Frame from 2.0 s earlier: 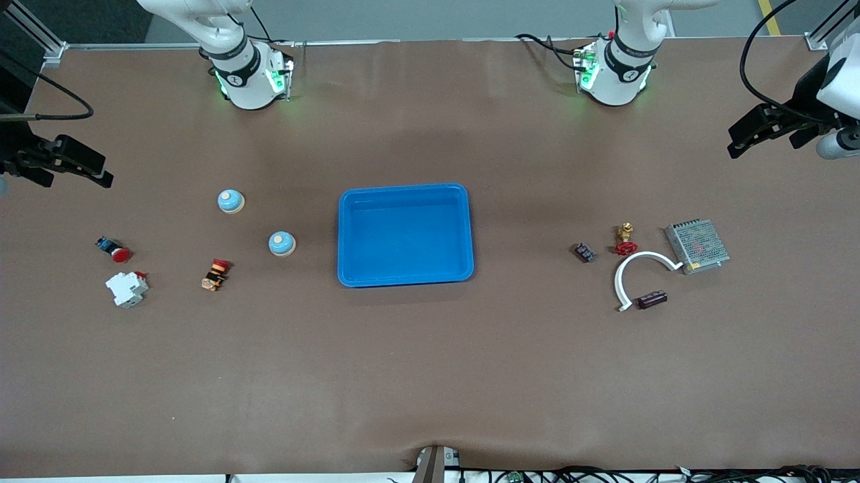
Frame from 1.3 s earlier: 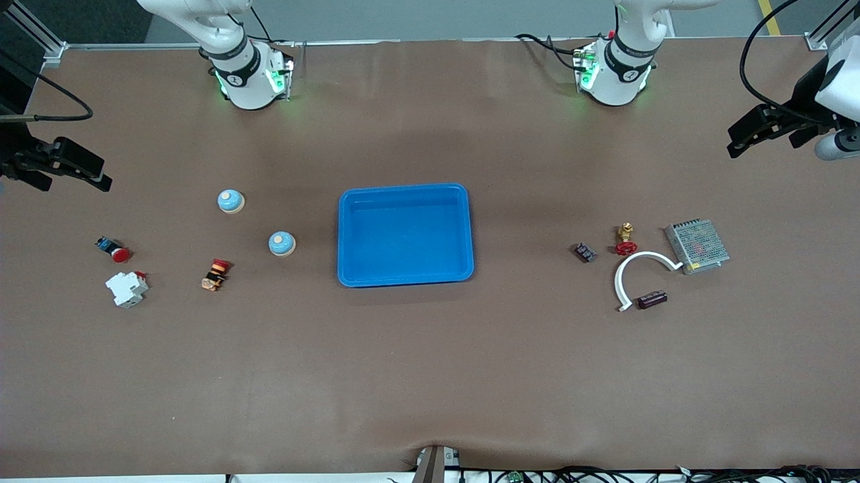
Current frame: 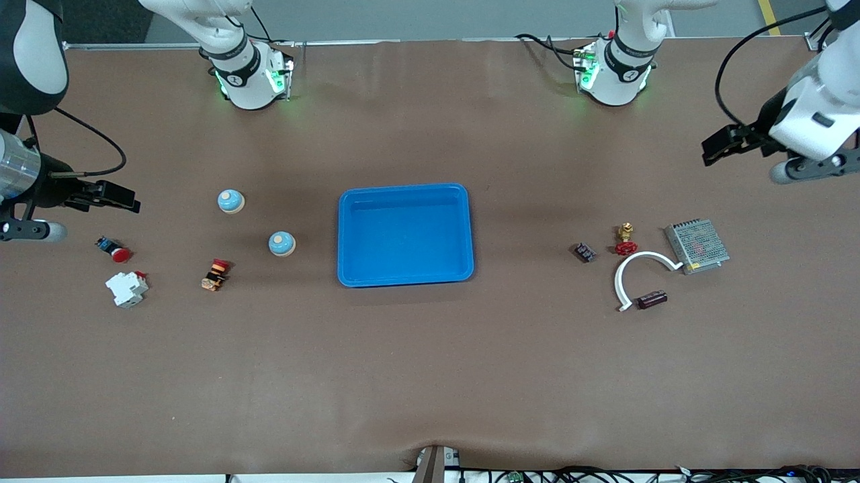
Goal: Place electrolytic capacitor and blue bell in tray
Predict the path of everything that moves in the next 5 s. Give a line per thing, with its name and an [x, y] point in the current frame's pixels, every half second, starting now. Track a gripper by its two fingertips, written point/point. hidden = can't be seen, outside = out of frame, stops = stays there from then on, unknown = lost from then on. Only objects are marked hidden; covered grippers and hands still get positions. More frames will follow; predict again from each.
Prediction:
black electrolytic capacitor: [583, 252] [583, 252] [583, 252] [583, 252] [583, 252] [583, 252] [570, 251] [529, 243] [476, 230] hidden hidden
robot's left gripper: [706, 162]/[759, 153] [654, 198]/[697, 191] [598, 224]/[633, 212] [584, 247]/[606, 231] [571, 255]/[588, 238] [574, 256]/[582, 247] [565, 258]/[573, 249] [520, 251]/[528, 241] [470, 237]/[477, 227] [438, 228]/[444, 218] [433, 227]/[440, 214]
robot's right gripper: [91, 207]/[137, 208] [102, 231]/[145, 224] [93, 244]/[131, 227] [94, 255]/[130, 237] [146, 237]/[176, 227] [184, 216]/[215, 214] [192, 200]/[222, 200] [210, 197]/[240, 200] [213, 202]/[242, 206] [217, 202]/[247, 206] [223, 204]/[244, 206]

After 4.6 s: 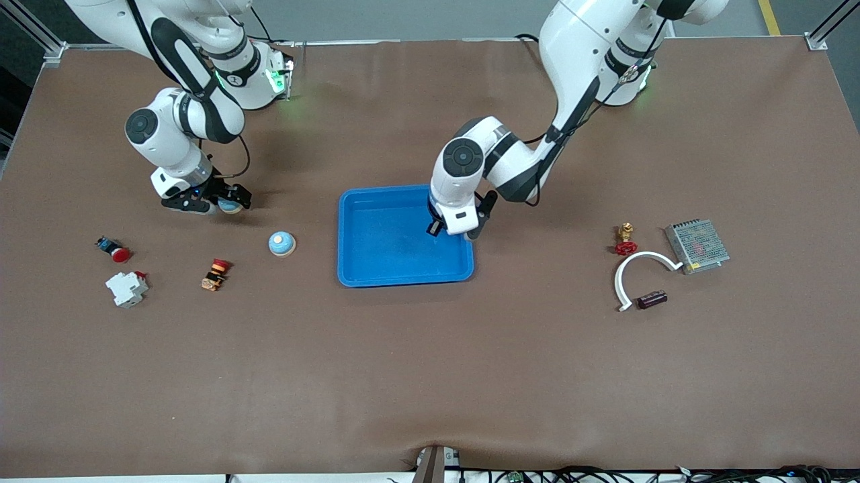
light blue bell: [231, 201] [245, 199] [260, 197] [288, 192] [333, 215] [360, 247] [365, 251] stops
robot's left gripper: [436, 227]/[441, 217] [431, 229]/[440, 212] [451, 268]/[466, 237] [557, 303]/[577, 270] [624, 325]/[634, 289] [637, 336]/[639, 299] [647, 328]/[646, 292] [640, 316]/[640, 281] [644, 314]/[645, 283] [643, 311]/[645, 286] [649, 310]/[650, 299]
robot's right gripper: [217, 202]/[246, 206] [223, 204]/[243, 206] [248, 200]/[268, 204] [271, 189]/[293, 197] [325, 211]/[346, 223] [350, 243]/[370, 256] [356, 249]/[375, 262] [358, 248]/[379, 263] [331, 237]/[363, 254] [294, 251]/[329, 260] [266, 255]/[301, 259]

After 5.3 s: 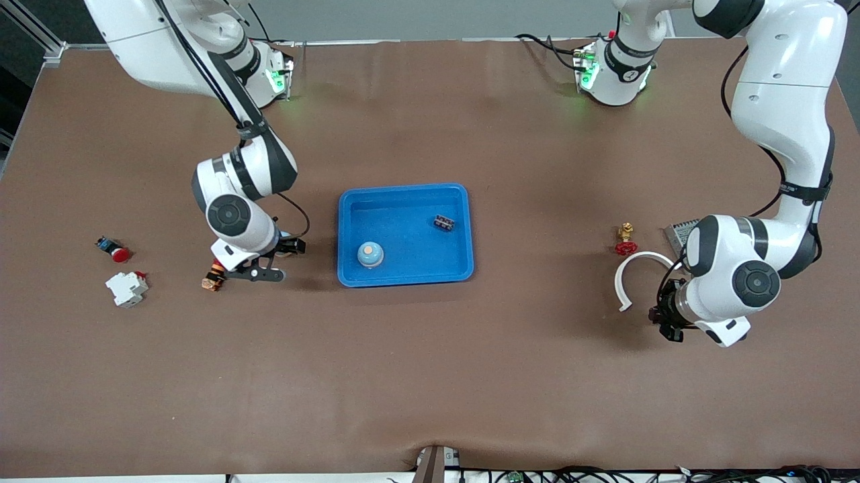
light blue bell: [281, 243] [281, 243] [281, 242] [294, 225] [312, 208] [343, 200] [356, 208] [368, 212] stops
robot's left gripper: [657, 322]/[657, 310] [633, 320]/[634, 308] [602, 314]/[604, 303] [599, 315]/[601, 303] [607, 322]/[609, 310] [611, 323]/[614, 312] [622, 328]/[625, 316] [563, 316]/[567, 305] [491, 283]/[495, 272] [446, 252]/[450, 241] [436, 251]/[440, 242]
robot's right gripper: [259, 248]/[294, 251] [260, 241]/[294, 243] [263, 240]/[295, 242] [272, 234]/[295, 236] [298, 202]/[322, 206] [332, 191]/[355, 198] [348, 201]/[370, 208] [359, 203]/[380, 211] [365, 205]/[386, 212] stops

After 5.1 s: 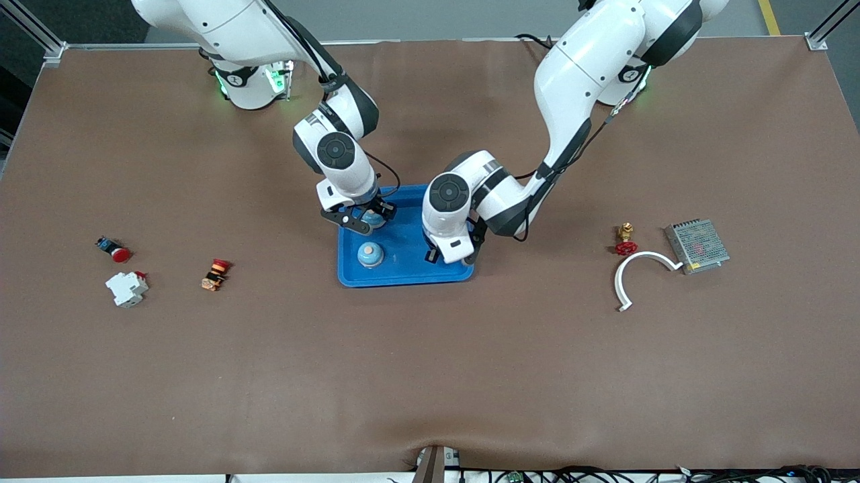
robot's left gripper: [435, 251]/[438, 241] [435, 271]/[448, 243] [490, 291]/[514, 260] [560, 269]/[597, 243] [637, 235]/[684, 213] [675, 206]/[730, 191] [699, 189]/[755, 178] [713, 180]/[769, 169] [722, 174]/[778, 163] [719, 171]/[774, 161] [725, 168]/[781, 159]
robot's right gripper: [366, 208]/[387, 216] [360, 206]/[390, 218] [357, 205]/[389, 219] [313, 227]/[349, 239] [236, 244]/[276, 252] [142, 254]/[183, 257] [90, 240]/[134, 242] [85, 202]/[132, 204] [110, 198]/[159, 195] [117, 201]/[167, 199] [115, 203]/[165, 200]

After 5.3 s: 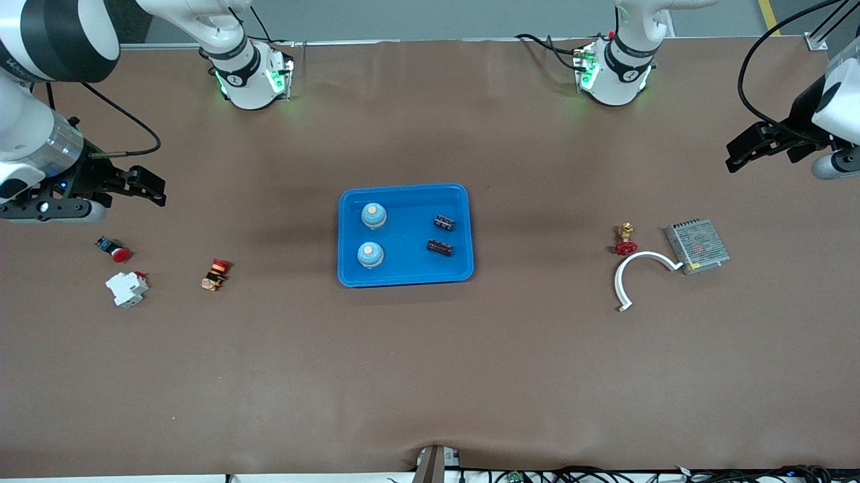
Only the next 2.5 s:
robot's right gripper: [113, 203]/[163, 202] [109, 205]/[159, 205] [109, 206]/[158, 206] [91, 210]/[143, 209] [46, 191]/[106, 191] [44, 197]/[104, 197]

